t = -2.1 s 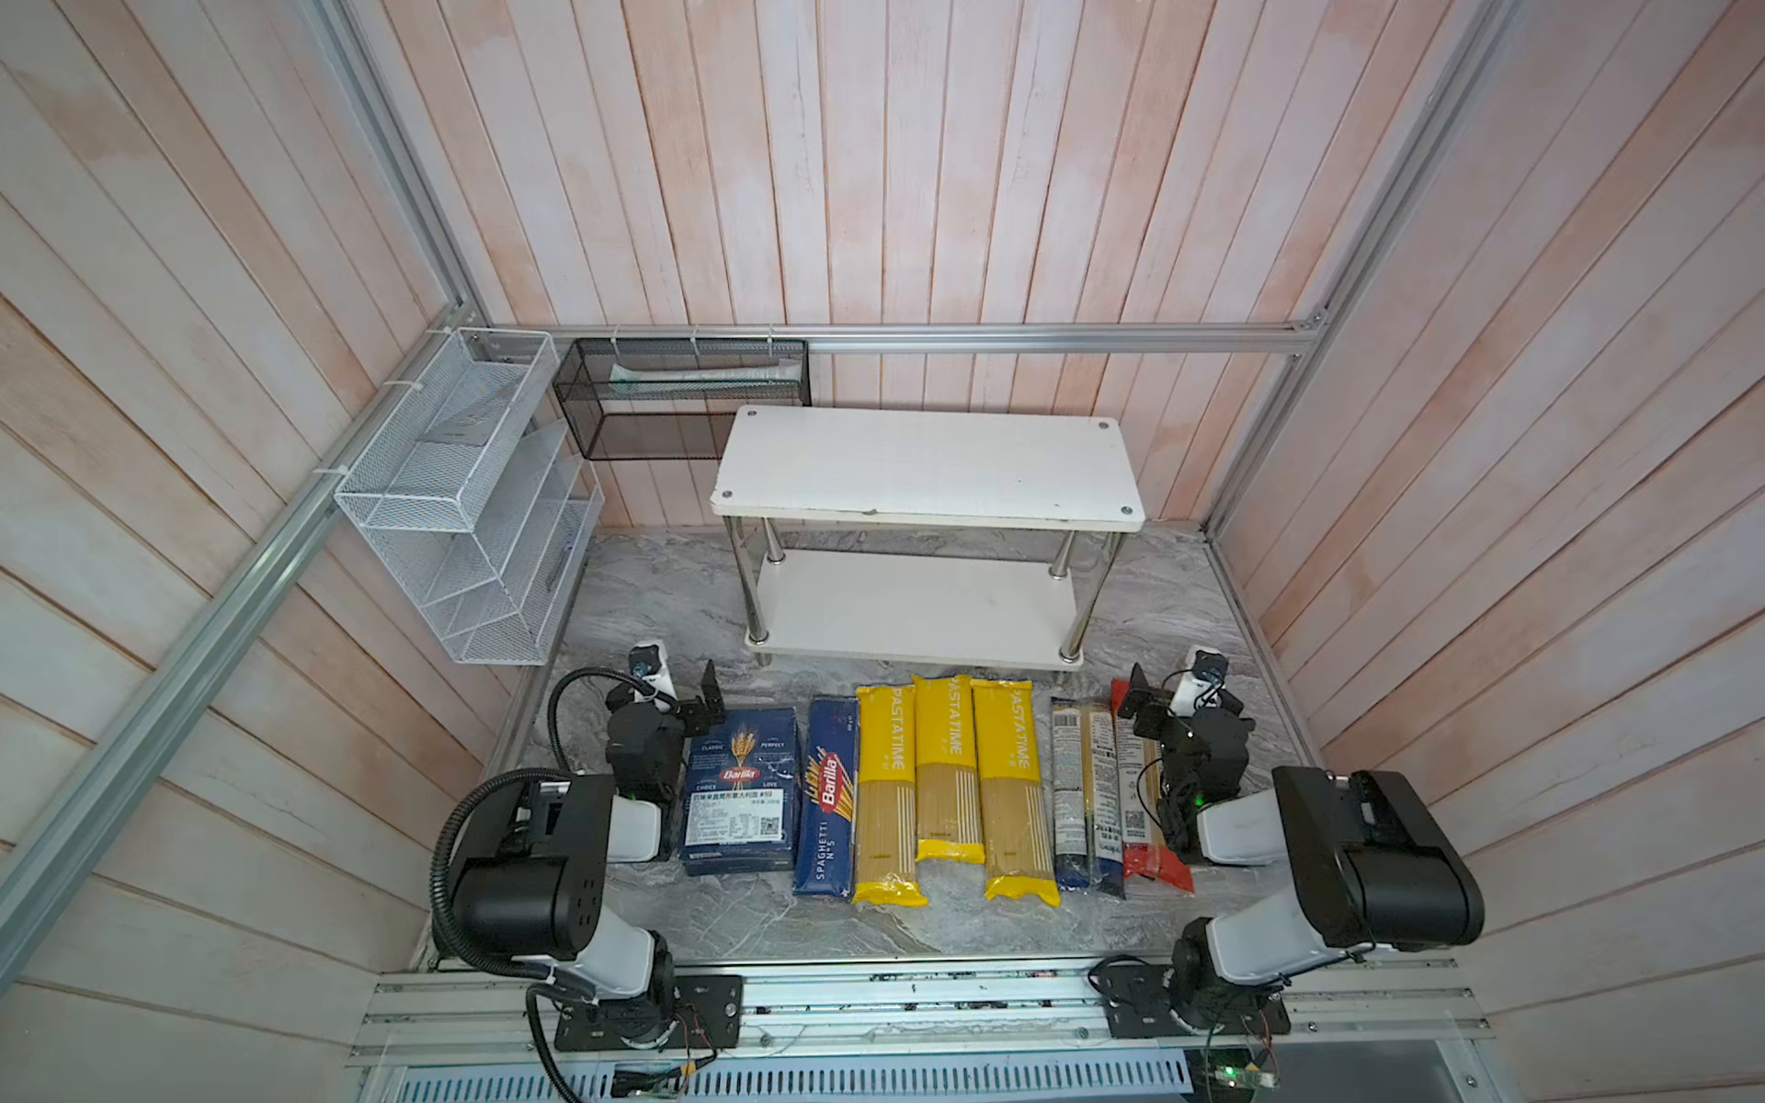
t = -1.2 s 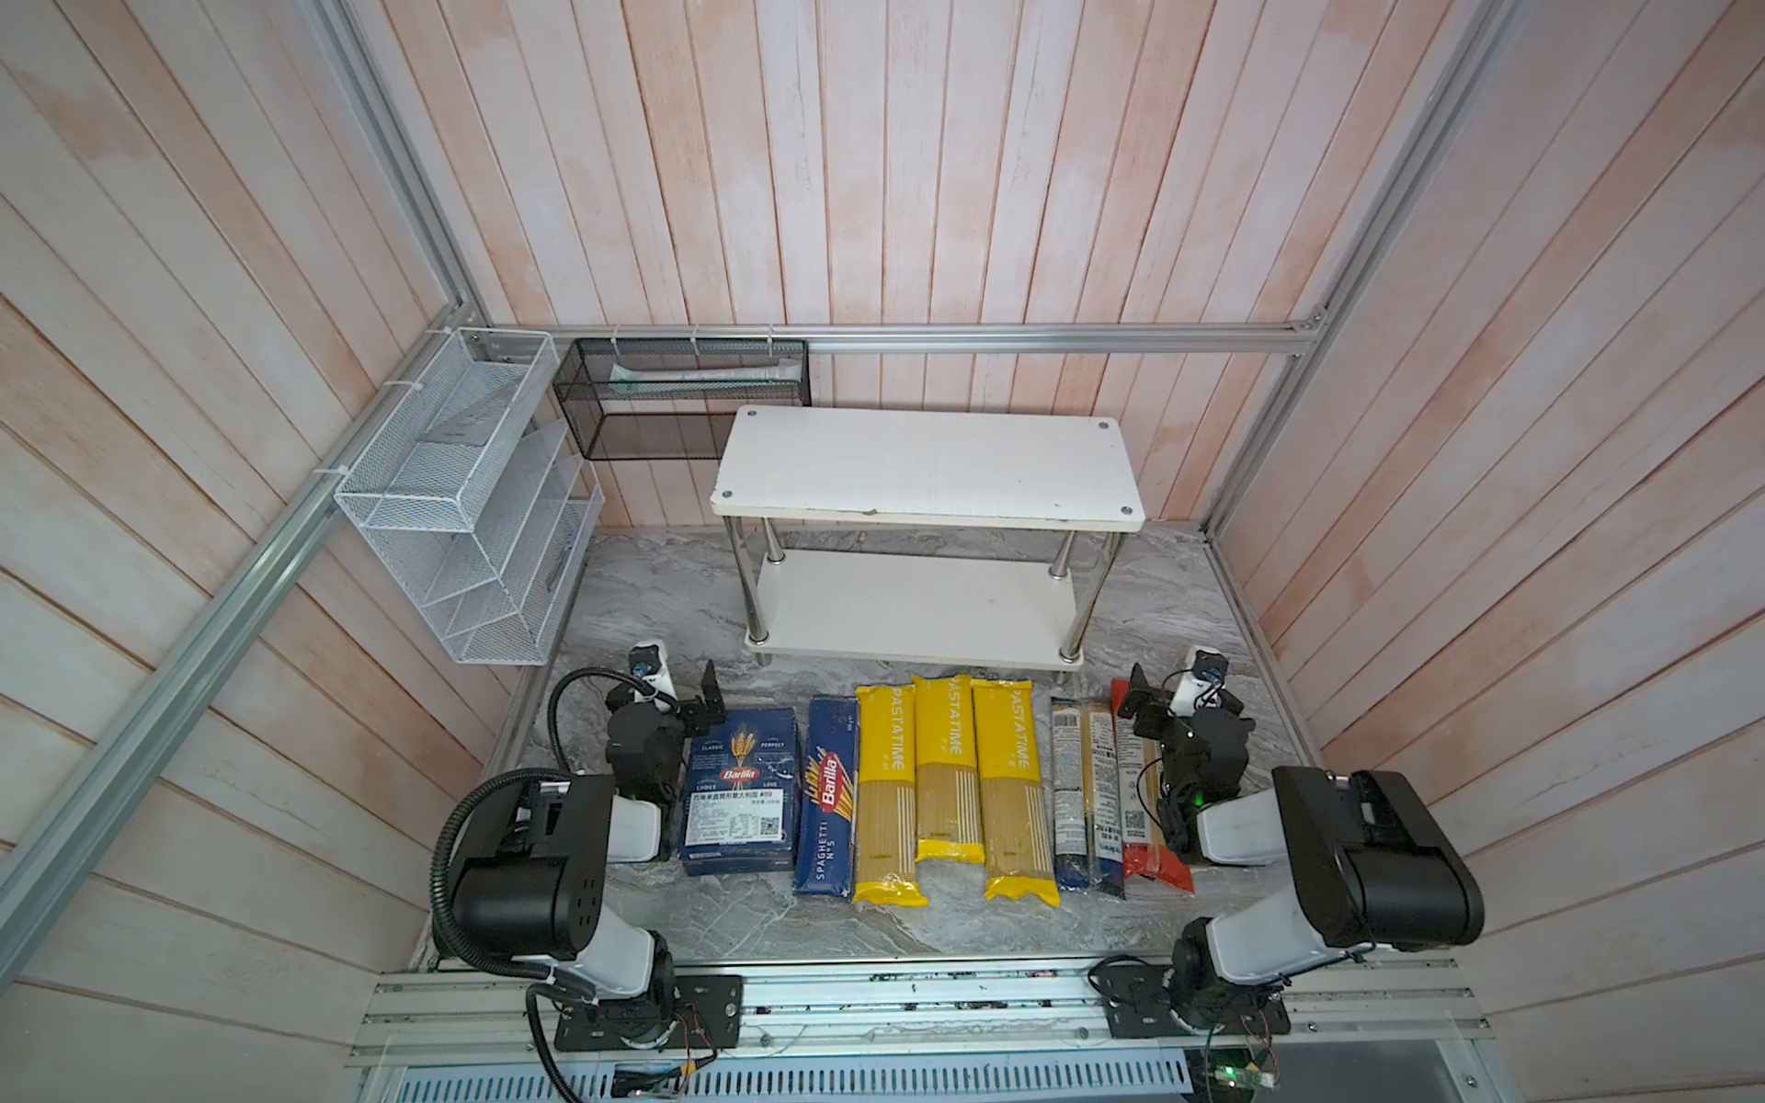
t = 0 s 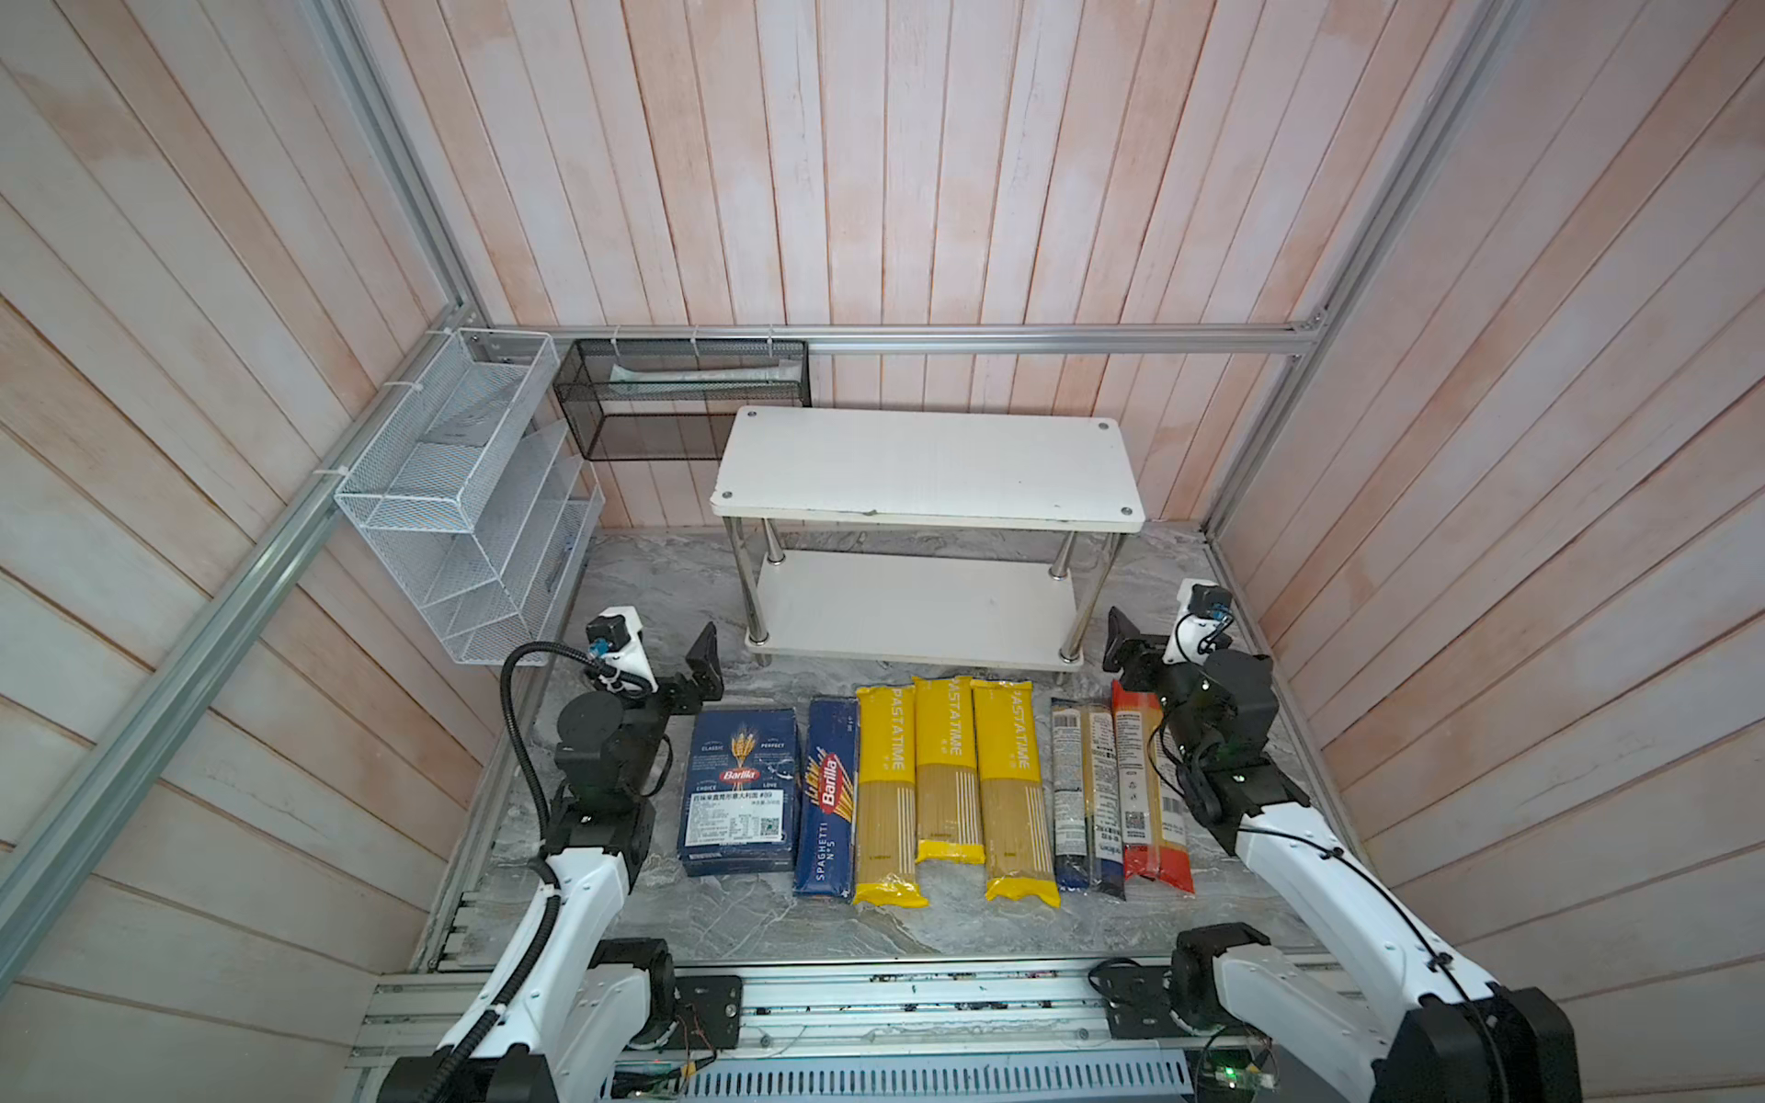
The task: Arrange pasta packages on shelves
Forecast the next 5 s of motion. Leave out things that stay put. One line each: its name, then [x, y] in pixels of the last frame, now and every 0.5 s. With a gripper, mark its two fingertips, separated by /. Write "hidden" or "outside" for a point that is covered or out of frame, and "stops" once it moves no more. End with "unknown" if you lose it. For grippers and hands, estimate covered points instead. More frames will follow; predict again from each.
robot's left gripper: [640, 629]/[711, 626] [716, 673]/[778, 686] [732, 681]/[791, 702] stops
robot's right gripper: [1115, 610]/[1179, 614] [1072, 712]/[1128, 724] [1065, 741]/[1121, 755] [1060, 762]/[1115, 774] [1059, 765]/[1113, 778] [1045, 765]/[1100, 773] [1045, 758]/[1109, 764] [1044, 770]/[1108, 773] [1051, 767]/[1113, 776] [1055, 780]/[1117, 790] [1046, 772]/[1103, 781]

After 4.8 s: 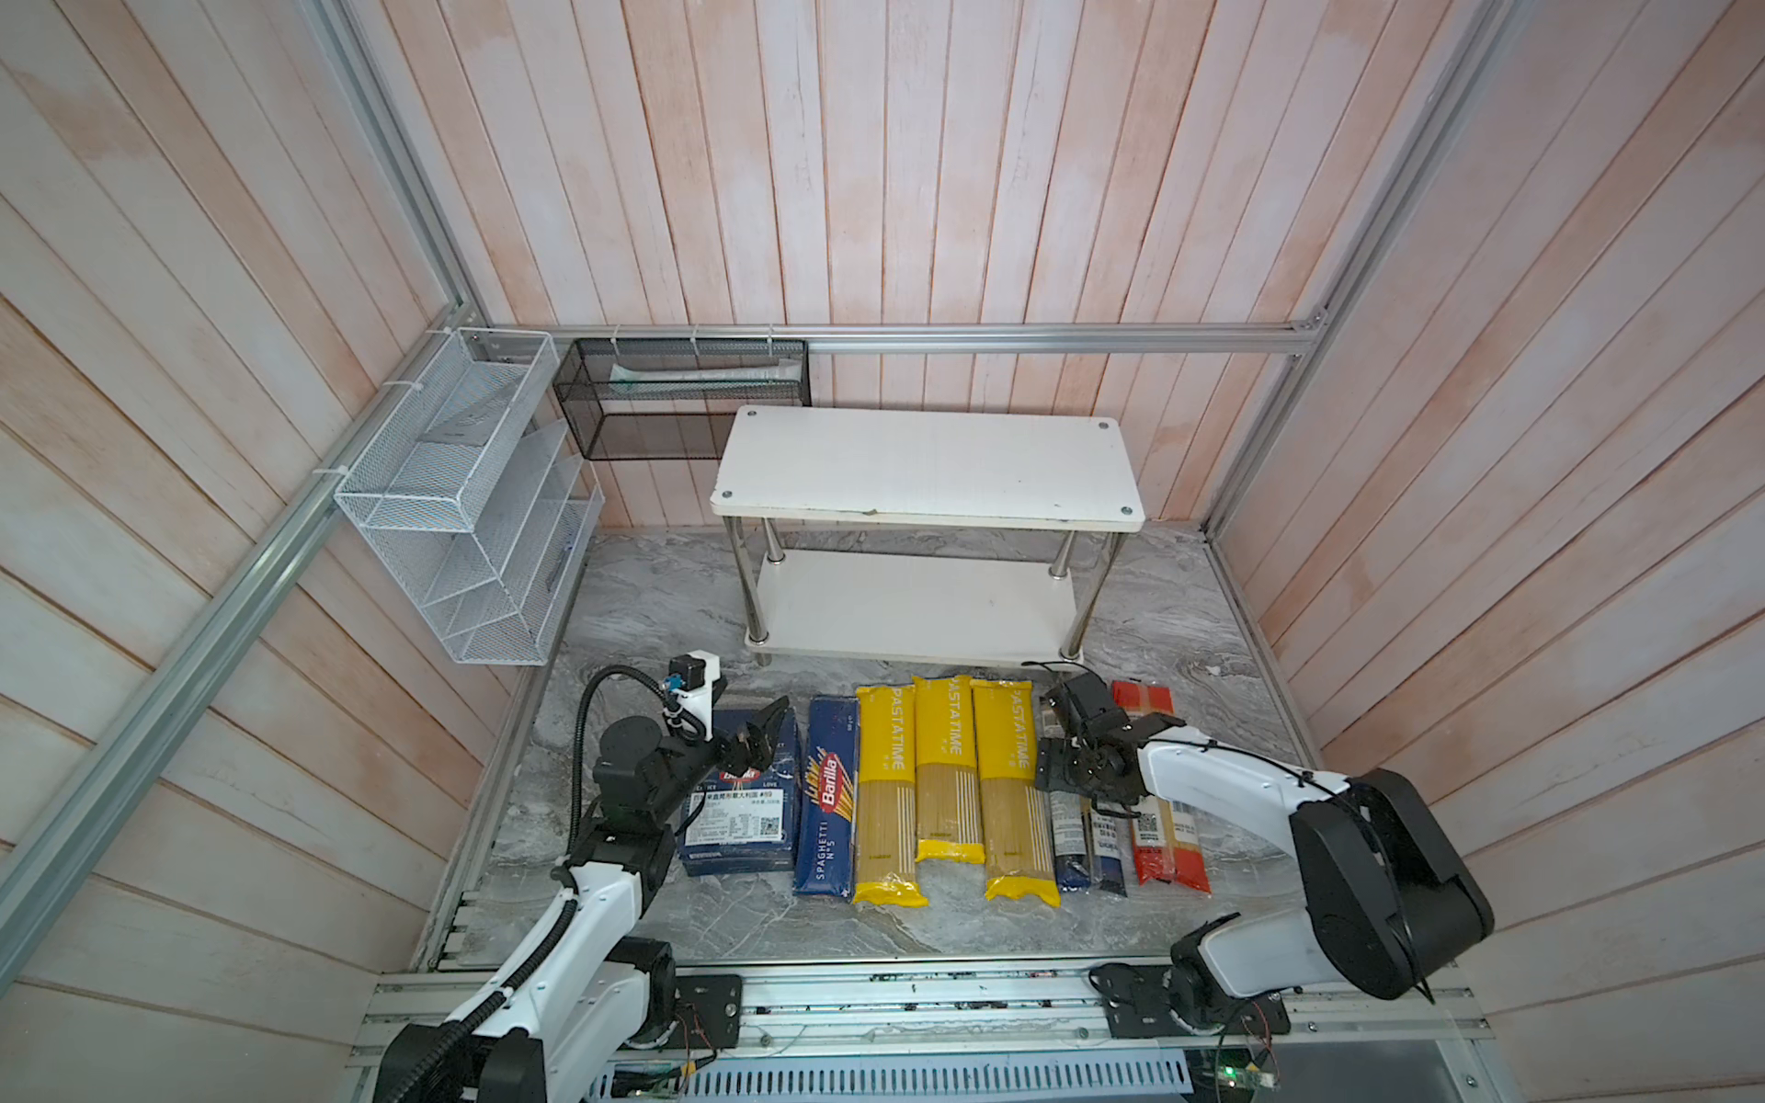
dark blue and clear spaghetti bag: [1084, 794] [1084, 794] [1087, 790] [1091, 795] [1098, 797] [1100, 786] [1099, 767] [1098, 749] [1104, 738] [1110, 721] [1121, 685]
robot's right gripper: [1046, 774]/[1105, 783] [1053, 772]/[1101, 780] [1065, 772]/[1096, 778] [1077, 779]/[1104, 784] [1085, 780]/[1108, 786] [1088, 765]/[1108, 772] [1084, 752]/[1102, 757] [1086, 718]/[1104, 723] [1089, 716]/[1107, 720] [1093, 698]/[1110, 700] [1107, 660]/[1125, 662]

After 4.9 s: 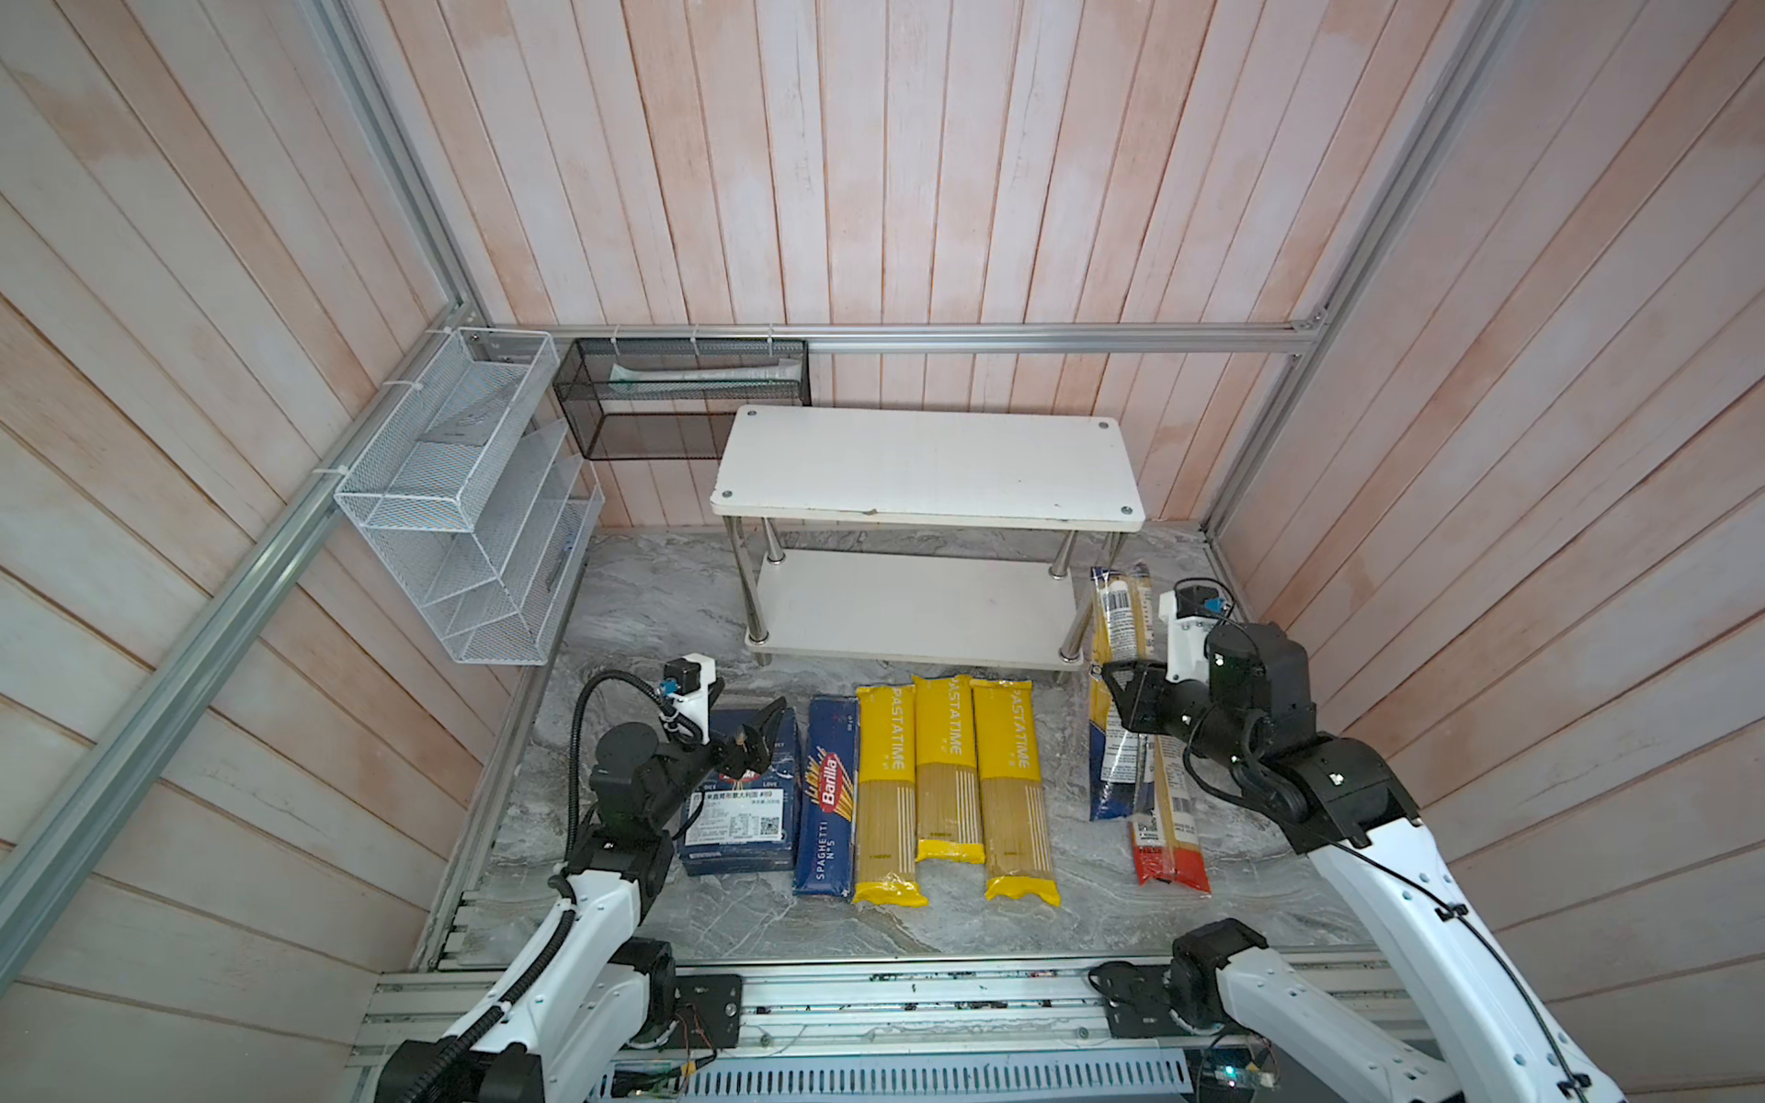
dark blue and clear spaghetti bag: [1120, 692] [1124, 655] [1123, 586] [1114, 509] [1107, 463] [1101, 451] [1111, 443] [1111, 442] [1107, 444] [1102, 461] [1098, 477]
robot's right gripper: [1105, 669]/[1123, 671] [1105, 627]/[1123, 628] [1102, 570]/[1120, 571] [1091, 486]/[1108, 486] [1092, 441]/[1107, 443] [1083, 429]/[1097, 433] [1101, 423]/[1115, 429] [1096, 431]/[1110, 436] [1094, 424]/[1108, 430] [1093, 424]/[1112, 433] [1092, 412]/[1122, 424]

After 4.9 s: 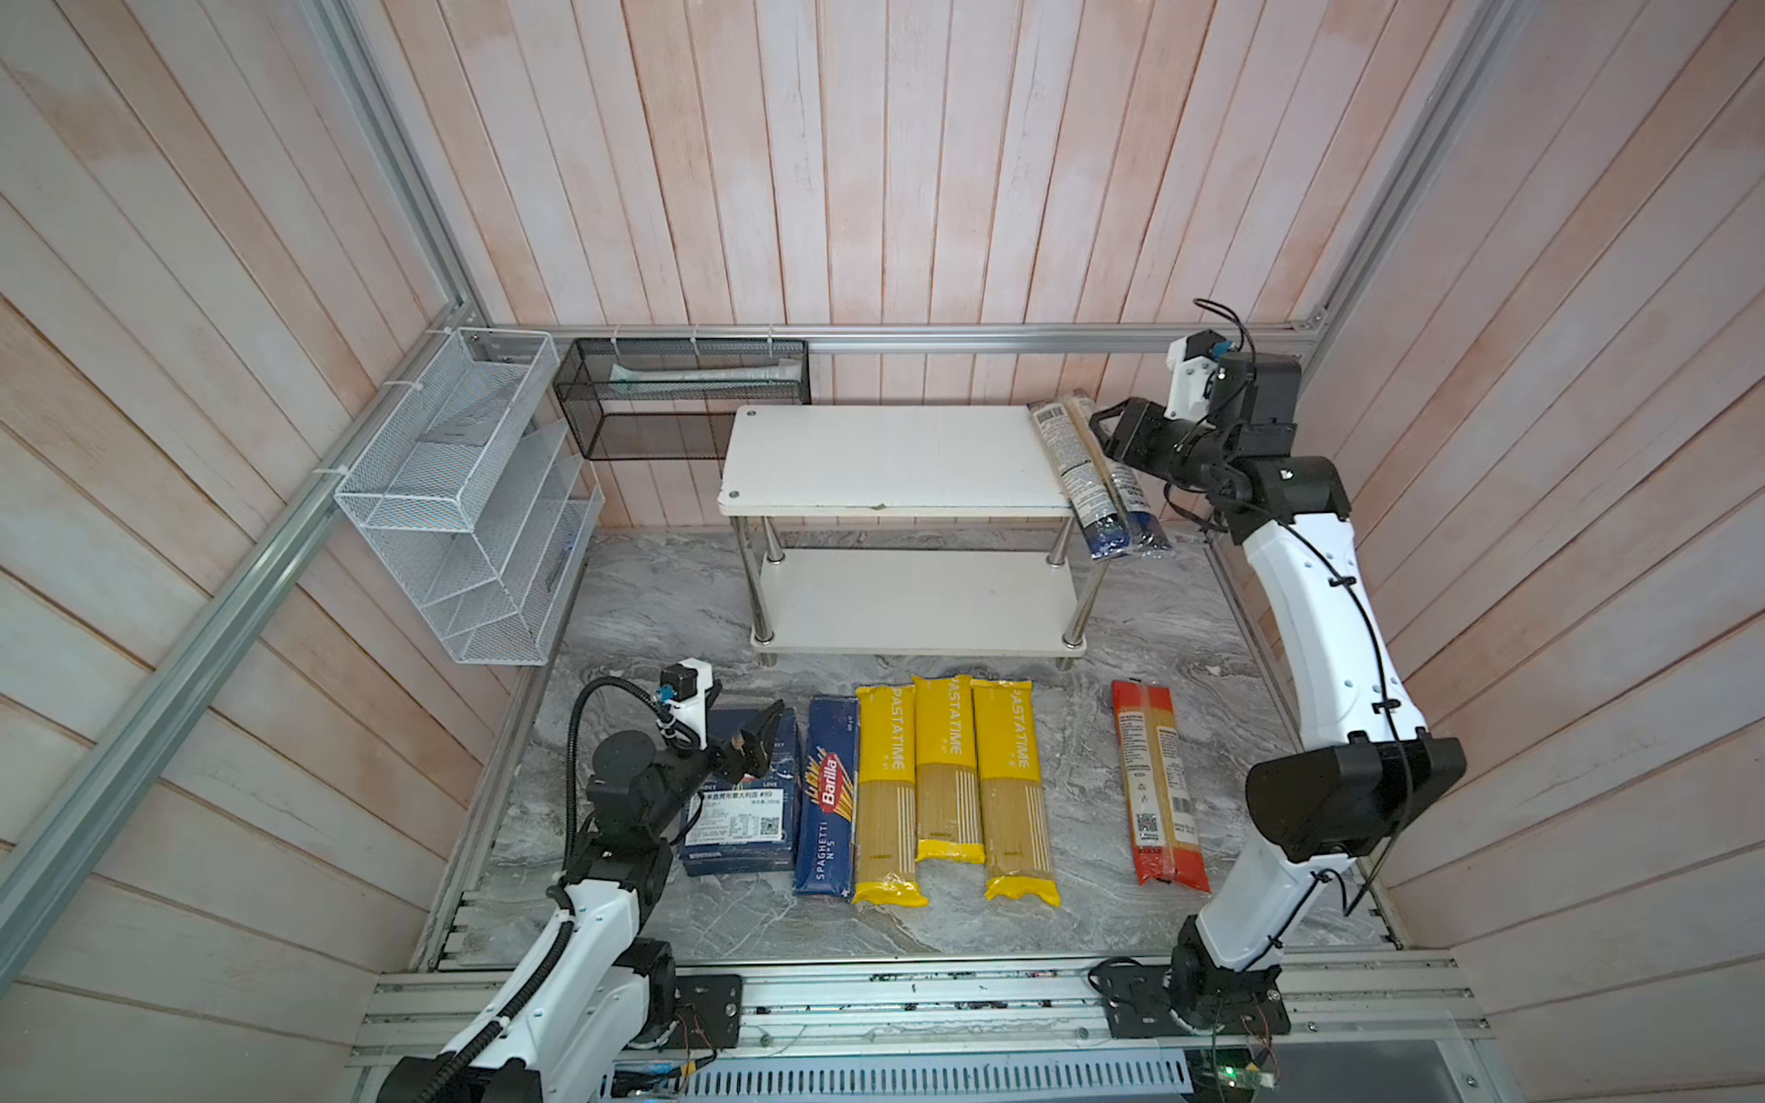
robot's left gripper: [721, 683]/[781, 704] [721, 683]/[781, 704] [720, 683]/[780, 704] [720, 683]/[780, 704] [721, 686]/[780, 705] [721, 686]/[780, 705] [720, 685]/[780, 705] [720, 685]/[779, 704] [717, 685]/[778, 706] [716, 689]/[776, 705] [764, 704]/[816, 726]
robot's right gripper: [1089, 421]/[1119, 433] [1101, 403]/[1133, 414] [1136, 473]/[1170, 478] [1107, 568]/[1137, 570] [1090, 594]/[1116, 597] [1076, 575]/[1103, 580] [1069, 556]/[1096, 560] [1047, 549]/[1073, 552] [975, 595]/[998, 584] [928, 734]/[950, 712] [983, 744]/[1027, 746]

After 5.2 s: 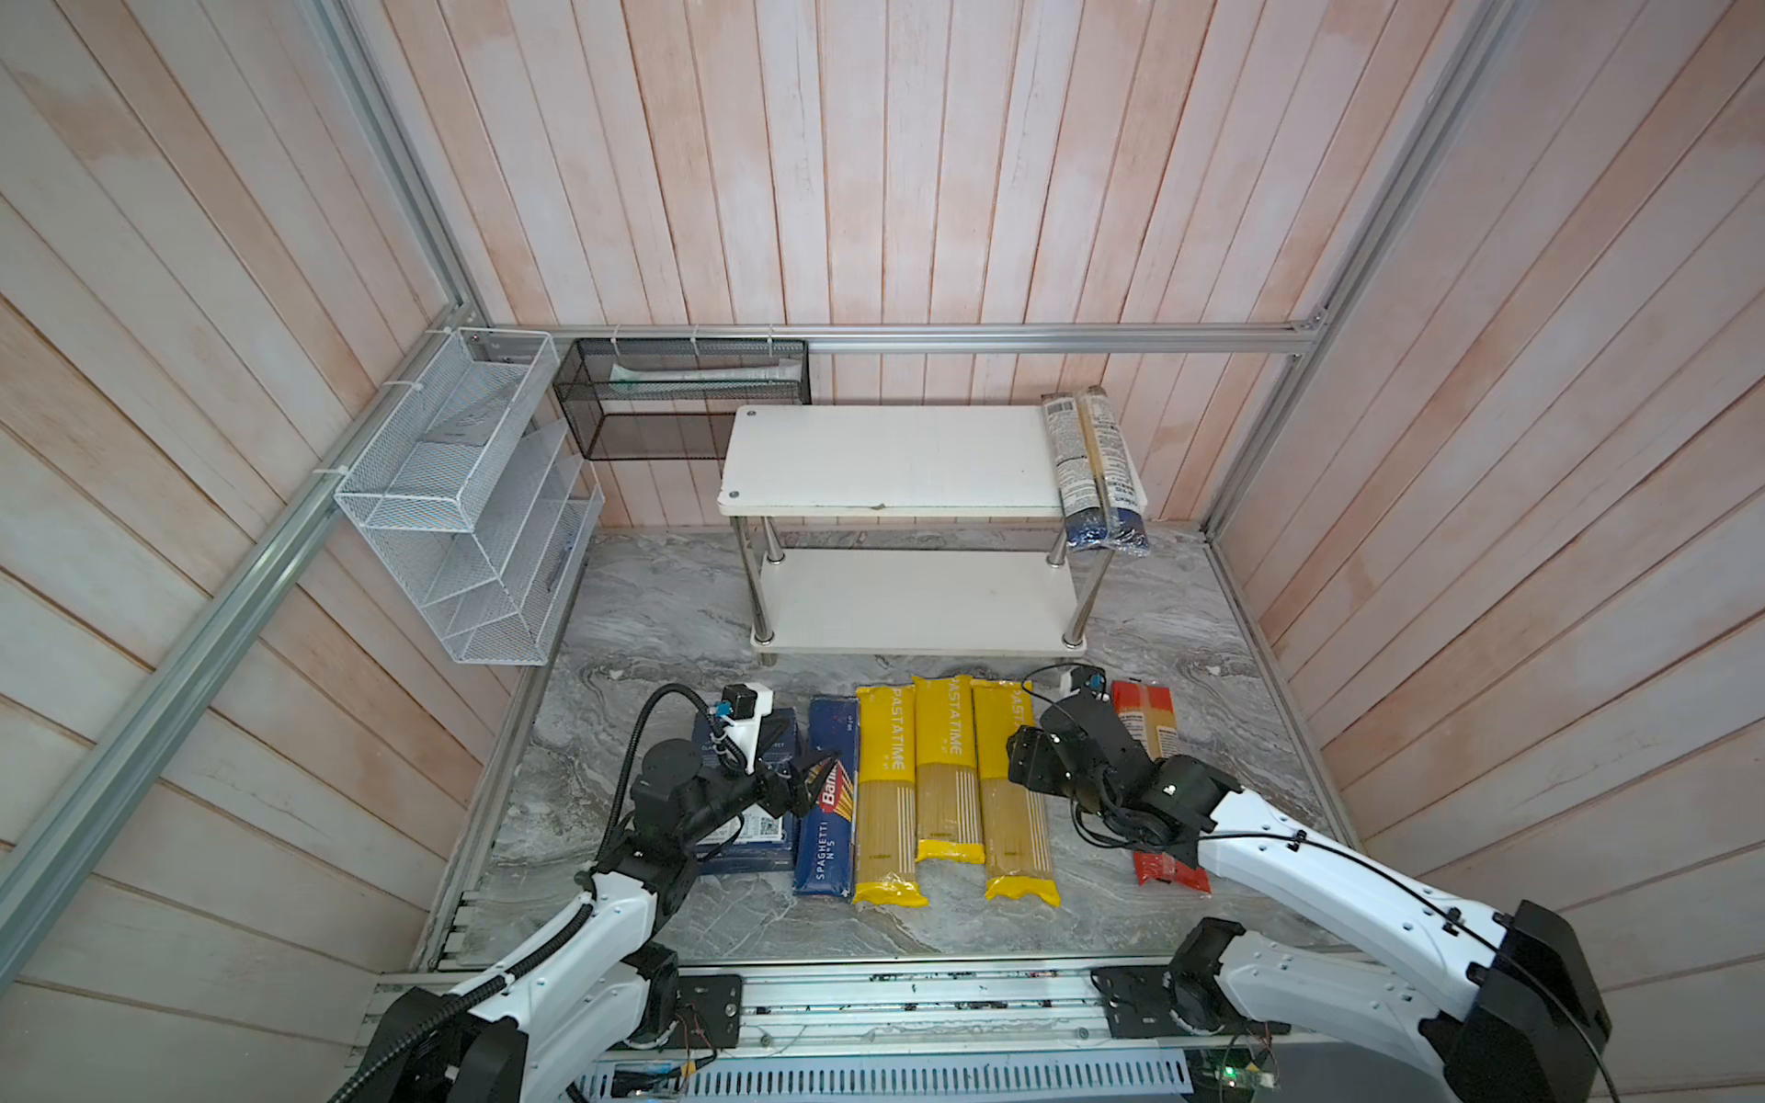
red spaghetti bag: [1158, 786] [1158, 786] [1158, 786] [1158, 786] [1158, 786] [1155, 786] [1140, 788] [1130, 791] stops
robot's right gripper: [1010, 742]/[1063, 753] [1108, 729]/[1164, 763] [1127, 714]/[1184, 746] [1120, 711]/[1174, 740] [1120, 717]/[1176, 744] [1123, 727]/[1177, 755] [1109, 733]/[1160, 761] [1089, 742]/[1142, 769] [1070, 741]/[1136, 758] [1071, 761]/[1140, 770] [1081, 760]/[1148, 775]

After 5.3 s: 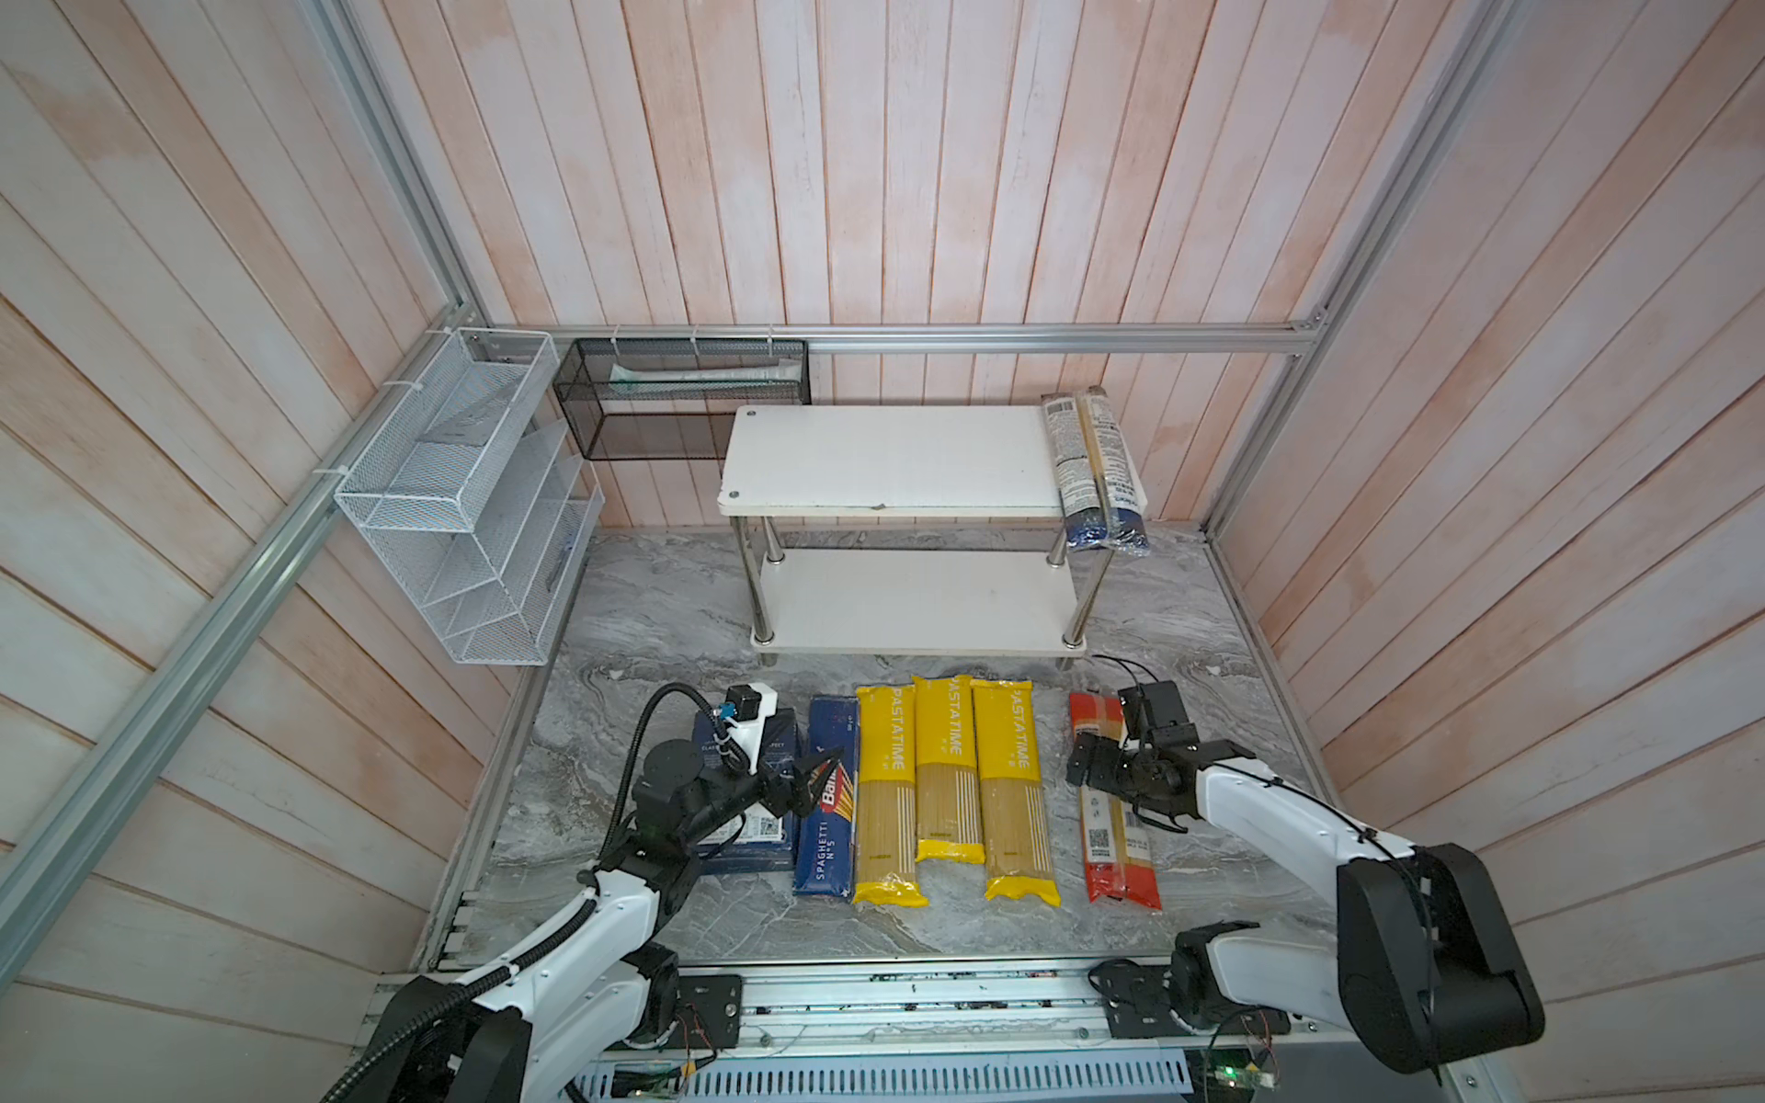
red spaghetti bag: [1111, 800] [1095, 800] [1095, 800] [1095, 800] [1095, 800] [1096, 801] [1099, 799] [1095, 779] [1078, 745] [1050, 730] [1018, 711]
robot's right gripper: [1070, 765]/[1134, 787] [1068, 770]/[1133, 794] [1061, 768]/[1127, 790] [1062, 768]/[1123, 785] [1076, 771]/[1112, 782] [1080, 770]/[1107, 779] [1092, 778]/[1112, 786] [1096, 759]/[1112, 765] [1068, 713]/[1082, 717] [1034, 702]/[1049, 703] [1002, 685]/[1017, 683]

